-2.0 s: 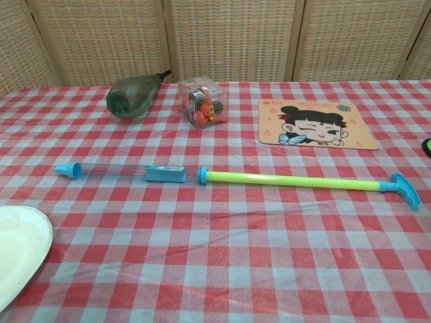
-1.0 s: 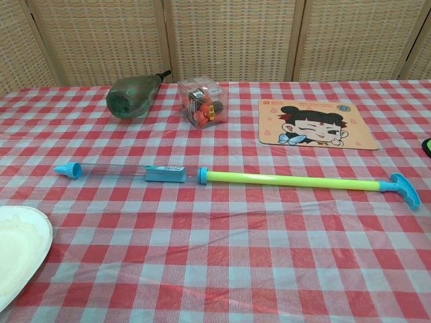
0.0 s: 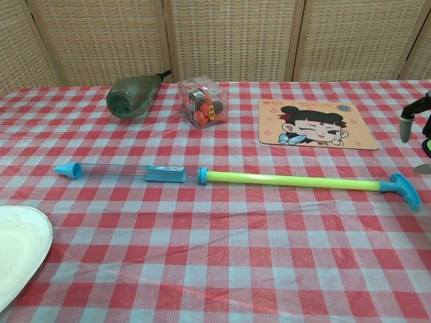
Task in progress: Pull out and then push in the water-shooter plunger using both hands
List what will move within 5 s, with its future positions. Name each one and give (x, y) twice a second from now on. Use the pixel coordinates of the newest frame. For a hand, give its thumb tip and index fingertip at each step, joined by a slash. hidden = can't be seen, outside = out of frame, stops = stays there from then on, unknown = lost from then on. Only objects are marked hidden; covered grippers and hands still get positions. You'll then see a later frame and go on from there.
blue and green water shooter: (237, 178) (237, 178) (237, 178) (237, 178) (236, 179) (233, 171) (230, 145) (225, 108) (215, 88) (208, 85) (208, 85)
left hand: outside outside outside outside outside outside outside outside outside (8, 86)/(25, 58) (12, 95)/(29, 70)
right hand: (414, 170)/(405, 141) (376, 177)/(374, 164) (377, 184)/(373, 174) (383, 192)/(375, 180) (383, 192)/(376, 180) (380, 173)/(375, 161) (377, 141)/(373, 129) (374, 109)/(371, 97) (367, 88)/(364, 76) (361, 83)/(358, 71) (360, 81)/(358, 70)

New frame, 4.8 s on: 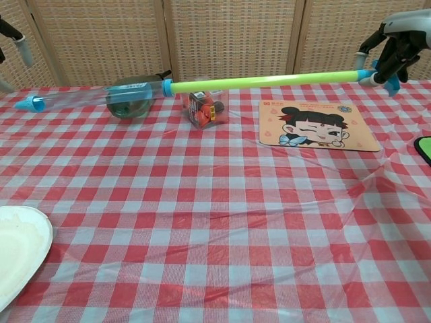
blue and green water shooter: (208, 85) (207, 83) (204, 83) (201, 83) (201, 85) (201, 91) (202, 97) (203, 103) (202, 106) (203, 109) (207, 111)
left hand: (13, 91)/(30, 65) (10, 101)/(26, 77) (25, 102)/(38, 86) (37, 102)/(49, 93) (44, 98)/(55, 90) (61, 99)/(73, 90) (79, 102)/(91, 93) (92, 106)/(104, 97) (100, 111)/(112, 100) (107, 113)/(119, 103) (114, 115)/(125, 105)
right hand: (360, 82)/(358, 71) (360, 79)/(358, 68) (359, 80)/(357, 68) (357, 82)/(355, 70) (352, 87)/(349, 75) (340, 97)/(336, 85) (326, 106)/(322, 94) (313, 113)/(309, 101) (302, 117)/(299, 105) (297, 119)/(293, 107) (296, 120)/(291, 108)

